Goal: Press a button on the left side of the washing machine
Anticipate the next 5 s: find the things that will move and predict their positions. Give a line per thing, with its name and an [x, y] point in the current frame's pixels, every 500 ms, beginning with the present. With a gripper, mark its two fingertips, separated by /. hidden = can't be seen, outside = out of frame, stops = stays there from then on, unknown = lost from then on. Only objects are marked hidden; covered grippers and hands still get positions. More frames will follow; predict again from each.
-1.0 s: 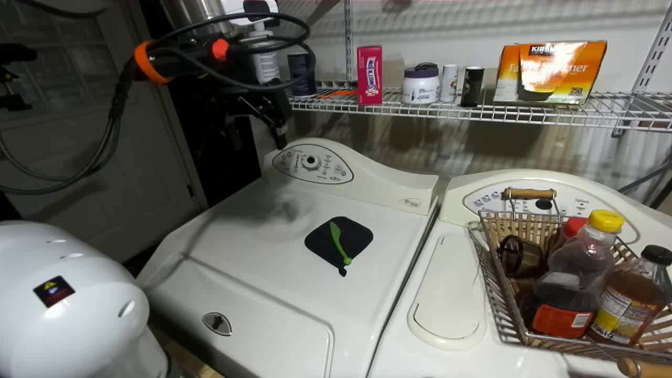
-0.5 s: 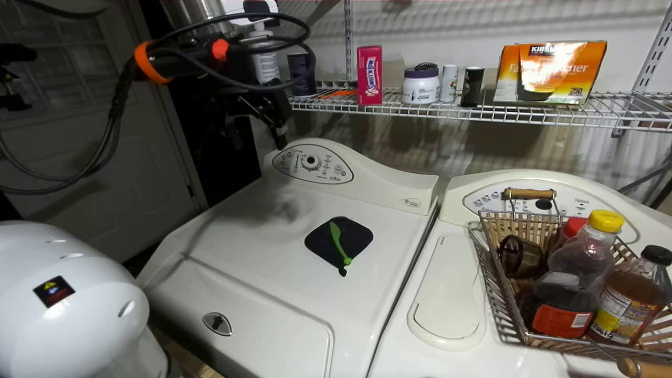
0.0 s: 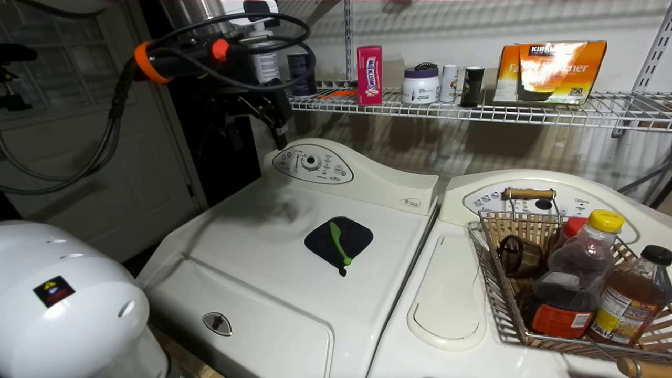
gripper: [285, 147]/[244, 147] [282, 141]/[241, 143] [256, 132]/[221, 133] [269, 146]/[255, 144] [245, 143]/[245, 143] [245, 142]/[244, 142] [245, 149]/[245, 149] [262, 154]/[262, 154] [275, 155]/[274, 155] [282, 155]/[282, 155] [287, 155]/[287, 155]

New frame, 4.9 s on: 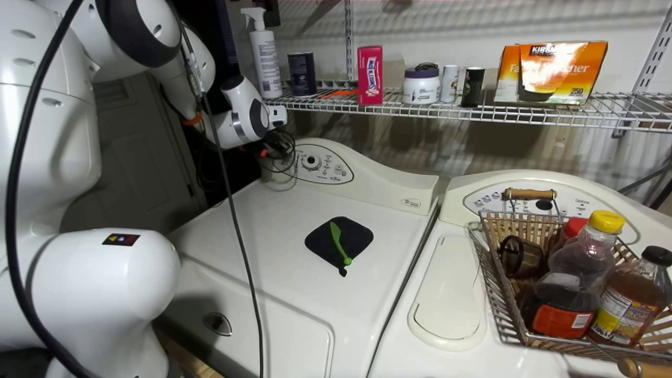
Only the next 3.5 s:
gripper: [286, 155]/[286, 155] [287, 156]/[287, 156] [288, 156]/[288, 156] [289, 155]/[289, 155] [289, 156]/[289, 156] [289, 156]/[289, 156] [285, 159]/[282, 158] [256, 158]/[239, 157]

